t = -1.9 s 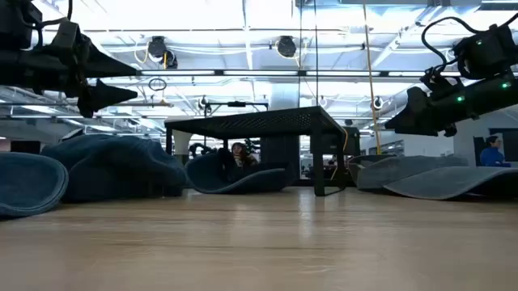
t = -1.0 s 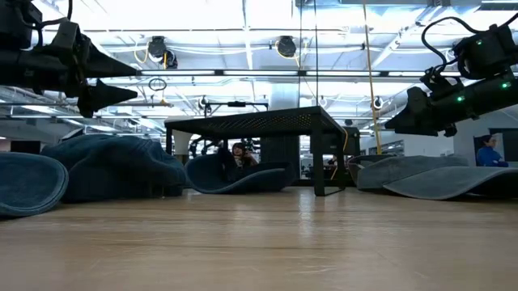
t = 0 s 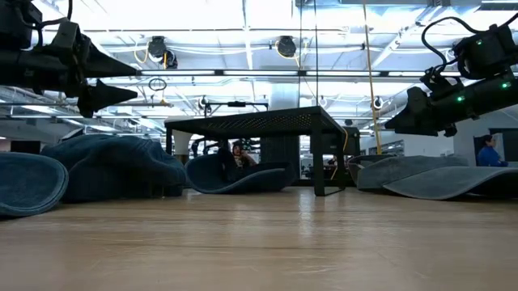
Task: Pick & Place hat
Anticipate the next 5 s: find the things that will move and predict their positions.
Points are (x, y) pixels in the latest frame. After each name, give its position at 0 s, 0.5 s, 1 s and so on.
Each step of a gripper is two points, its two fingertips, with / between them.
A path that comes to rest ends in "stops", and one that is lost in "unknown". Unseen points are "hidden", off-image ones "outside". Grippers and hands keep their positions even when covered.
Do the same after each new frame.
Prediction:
robot's left gripper: (139, 96)/(138, 73) (139, 94)/(138, 76) (139, 93)/(139, 73) (128, 70)/(129, 51) (127, 39)/(127, 13) (124, 10)/outside outside outside outside outside outside

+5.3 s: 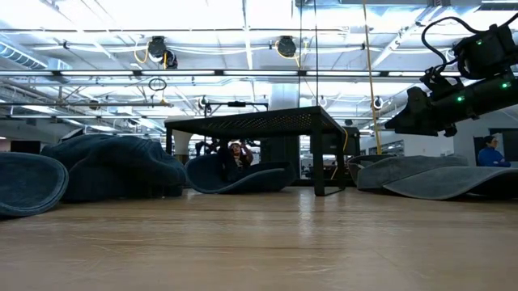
blue denim baseball cap: (26, 184) (26, 184) (26, 184) (23, 174) (16, 152) (86, 36) hidden hidden hidden hidden hidden
robot's right gripper: (386, 127)/(395, 132) (386, 127)/(395, 132) (386, 127)/(395, 132) (386, 127)/(395, 132) (386, 127)/(395, 132) (386, 127)/(395, 131) (385, 123)/(395, 131) (377, 97)/(380, 111) (374, 14)/(377, 35) outside outside

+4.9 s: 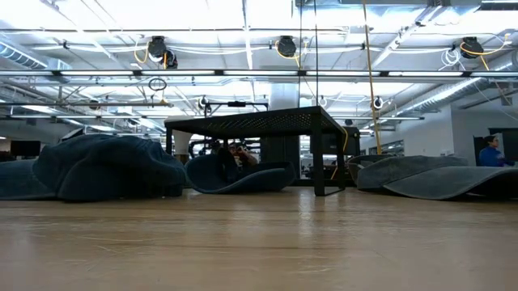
blue denim baseball cap: hidden hidden hidden hidden (261, 5) (280, 12) (254, 25) (234, 45) (229, 64) (228, 83) (228, 91)
robot's right gripper: outside outside outside outside outside outside outside (223, 3)/(224, 5) (213, 24)/(214, 26) (215, 55)/(215, 56) (221, 70)/(221, 71)

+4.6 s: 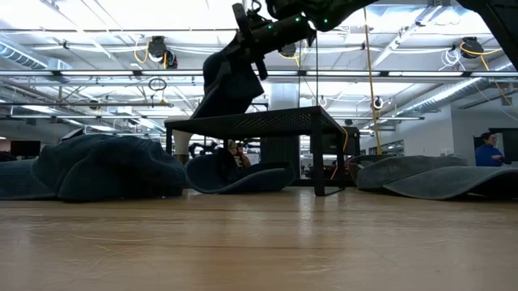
blue denim baseball cap: (227, 87) (229, 92) (230, 96) (231, 99) (238, 98) stops
robot's left gripper: outside outside outside outside outside outside outside outside (159, 20)/outside (104, 49)/(122, 30) (67, 70)/(60, 54)
robot's right gripper: (216, 59)/(217, 60) (222, 74)/(223, 75) (226, 80)/(228, 82) (230, 79)/(242, 92) (243, 40)/(253, 52) (278, 66)/(285, 74) (257, 88)/(265, 92) (289, 82)/(294, 89) (299, 42)/(303, 53) (302, 40)/(302, 49) (300, 38)/(300, 48)

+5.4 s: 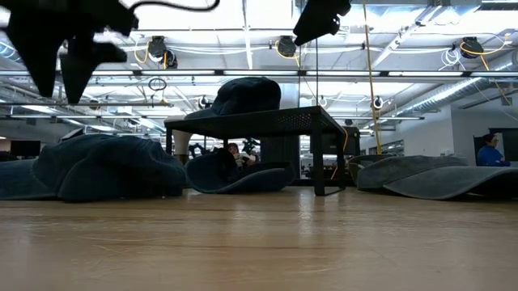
blue denim baseball cap: (97, 169) (101, 170) (103, 172) (103, 155) (122, 93) (143, 26) (158, 4) (189, 3) (211, 2) (216, 2) (219, 4)
robot's left gripper: (68, 106)/(42, 100) (80, 146)/(55, 152) (85, 155)/(57, 159) (62, 162)/(61, 162) (89, 81)/(89, 81) outside outside outside outside outside outside
robot's right gripper: (294, 34)/(296, 45) (293, 33)/(294, 43) (291, 31)/(293, 42) (289, 24)/(291, 37) outside/(300, 1) outside outside outside outside outside outside

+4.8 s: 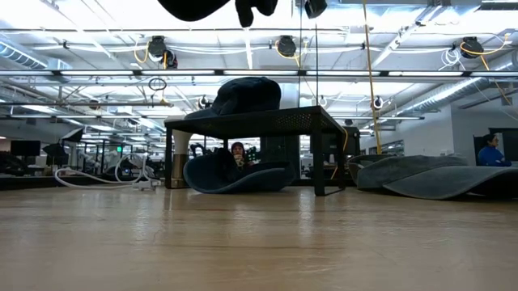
blue denim baseball cap: (215, 2) (227, 8) (279, 5) (312, 4) (275, 11) (233, 10) (220, 35) (220, 62) (226, 78) (231, 85) (234, 86)
robot's right gripper: outside outside outside outside outside outside outside (213, 25)/(213, 26) (236, 41)/(237, 42) (239, 70)/(239, 71) (240, 61)/(251, 80)

